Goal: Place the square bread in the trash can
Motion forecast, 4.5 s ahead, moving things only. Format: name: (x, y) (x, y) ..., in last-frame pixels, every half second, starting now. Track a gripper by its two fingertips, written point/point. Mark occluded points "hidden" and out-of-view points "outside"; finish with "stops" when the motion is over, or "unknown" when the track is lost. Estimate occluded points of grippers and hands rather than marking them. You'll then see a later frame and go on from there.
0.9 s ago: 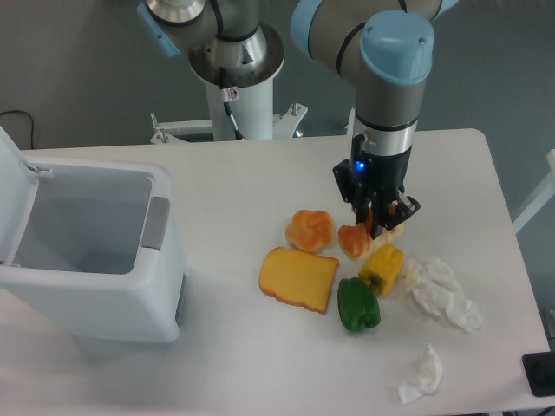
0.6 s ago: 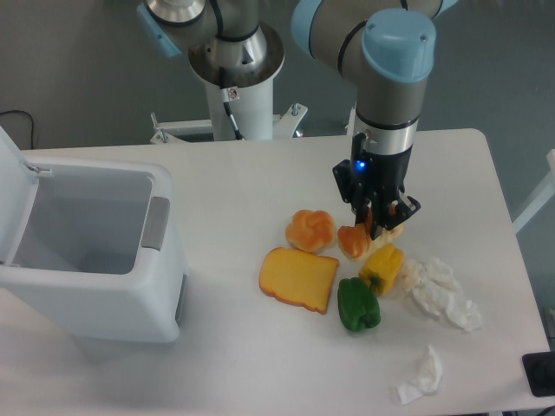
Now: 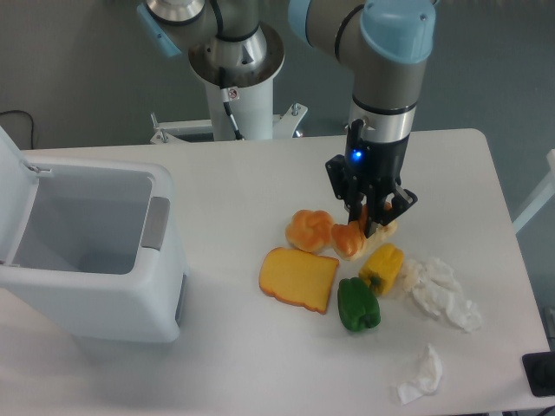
orange-topped square bread chunk: (362, 235) (343, 225) (314, 220) (255, 218) (182, 211) (114, 206) (66, 203) hidden hidden hidden
gripper: (371, 239)/(355, 228) (351, 229)/(334, 218) (326, 221)/(307, 211) (272, 220)/(250, 210) (201, 210)/(179, 201) (123, 207)/(101, 195) (87, 209)/(54, 188) (97, 217)/(45, 184) (134, 223)/(73, 188) (233, 228)/(172, 204)

